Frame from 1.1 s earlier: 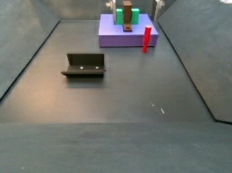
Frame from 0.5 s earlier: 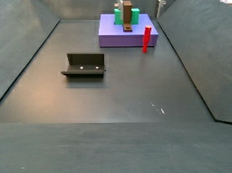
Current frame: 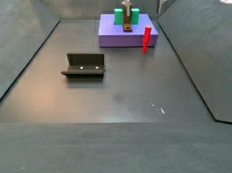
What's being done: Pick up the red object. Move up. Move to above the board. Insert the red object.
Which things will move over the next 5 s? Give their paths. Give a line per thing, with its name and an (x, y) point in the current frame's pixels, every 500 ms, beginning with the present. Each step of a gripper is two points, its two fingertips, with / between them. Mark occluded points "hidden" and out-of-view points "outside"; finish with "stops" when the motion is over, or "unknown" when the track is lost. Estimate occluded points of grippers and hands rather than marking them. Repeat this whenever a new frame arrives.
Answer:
red peg: (146, 39) (146, 39) (146, 39) (146, 39) (146, 39) (146, 39) (146, 39) (151, 38) (151, 39) (152, 39) (154, 28)
gripper: (128, 14)/(156, 13) (131, 19)/(156, 18) (135, 25)/(158, 24) (136, 30)/(159, 29) (138, 35)/(160, 34) (138, 38)/(160, 37) (139, 39)/(161, 37) (145, 38)/(155, 37) (145, 38)/(155, 38) (146, 38)/(156, 38) (146, 28)/(157, 28)

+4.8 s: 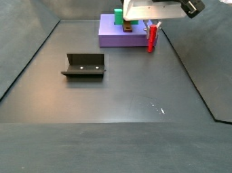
red peg: (152, 38) (156, 12) hidden hidden hidden hidden hidden (126, 12) (126, 15) (127, 16) (127, 17)
gripper: (145, 37)/(155, 37) (150, 6)/(161, 6) outside outside outside outside outside (120, 11)/(130, 10) (120, 13)/(130, 12) (121, 13)/(131, 12) (122, 14)/(132, 13)

